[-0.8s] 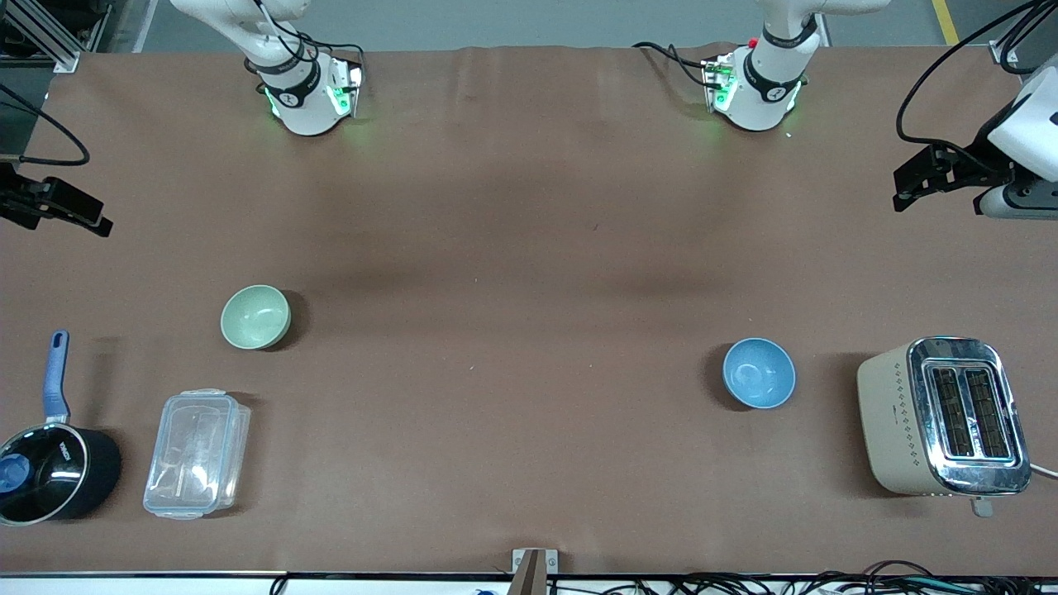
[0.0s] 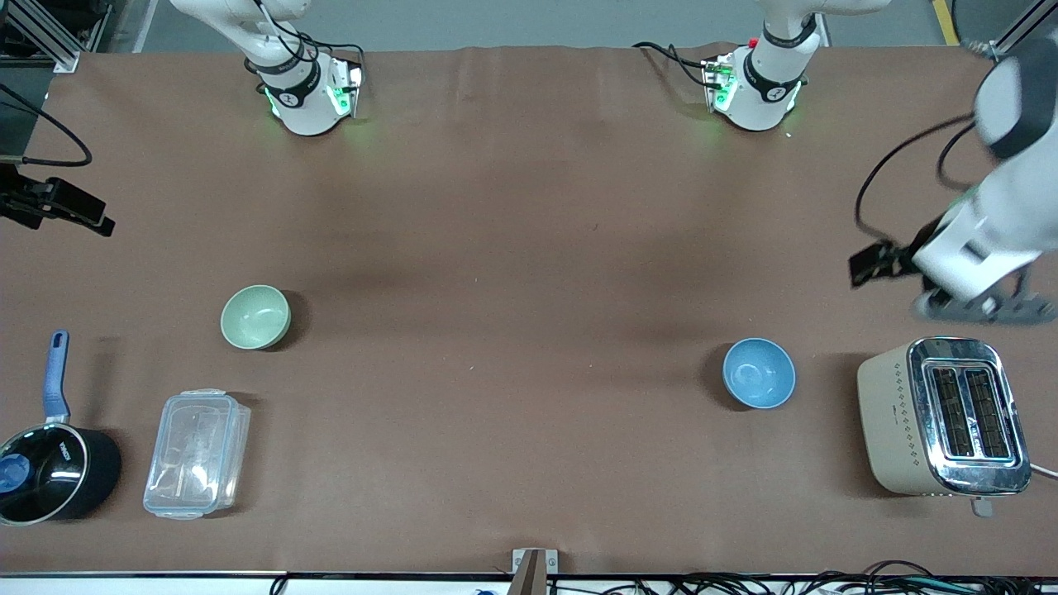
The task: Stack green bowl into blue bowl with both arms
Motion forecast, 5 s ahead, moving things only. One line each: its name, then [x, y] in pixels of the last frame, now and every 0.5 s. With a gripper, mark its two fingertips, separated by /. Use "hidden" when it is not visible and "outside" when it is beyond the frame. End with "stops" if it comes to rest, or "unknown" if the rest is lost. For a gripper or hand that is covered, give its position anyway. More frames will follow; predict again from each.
green bowl: [255, 316] [255, 316] [255, 316] [255, 316] [255, 316] [255, 316] [255, 316] [255, 306] [347, 297] [453, 294] [489, 297]
blue bowl: [759, 374] [759, 374] [759, 374] [757, 373] [680, 356] [603, 340] [526, 315] [509, 312] stops
robot's left gripper: [858, 279]/[925, 282] [786, 356]/[840, 361] [765, 374]/[813, 378] [762, 369]/[800, 374] [768, 378]/[770, 378] [643, 354]/[646, 354] [543, 314]/[546, 315] [535, 312]/[544, 313] [586, 340]/[634, 339] [779, 303]/[845, 302] [854, 233]/[924, 240]
robot's right gripper: [44, 224]/[110, 230] [69, 236]/[131, 243] [160, 289]/[208, 295] [212, 310]/[253, 315] [212, 317]/[250, 319] [215, 318]/[242, 319] [225, 319]/[233, 320] [223, 306]/[226, 306] [307, 294]/[309, 295] [428, 283]/[431, 283] [477, 292]/[480, 292]

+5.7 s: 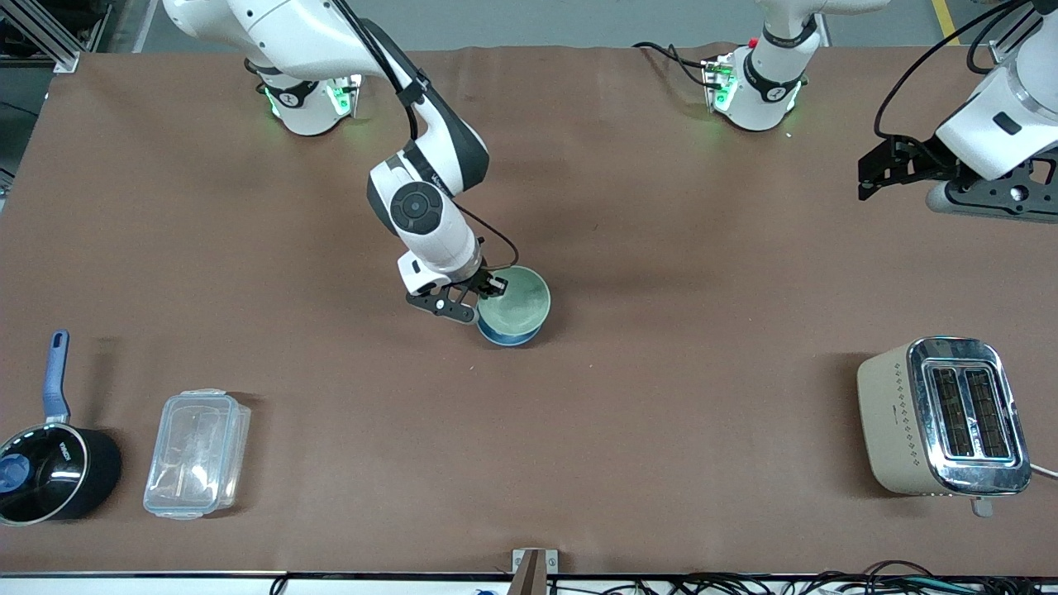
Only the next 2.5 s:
robot's right gripper: [484, 293]/[487, 294] [486, 296]/[489, 297] [484, 295]/[491, 297] [439, 302]/[476, 314] [287, 287]/[339, 303] [159, 273]/[214, 296]

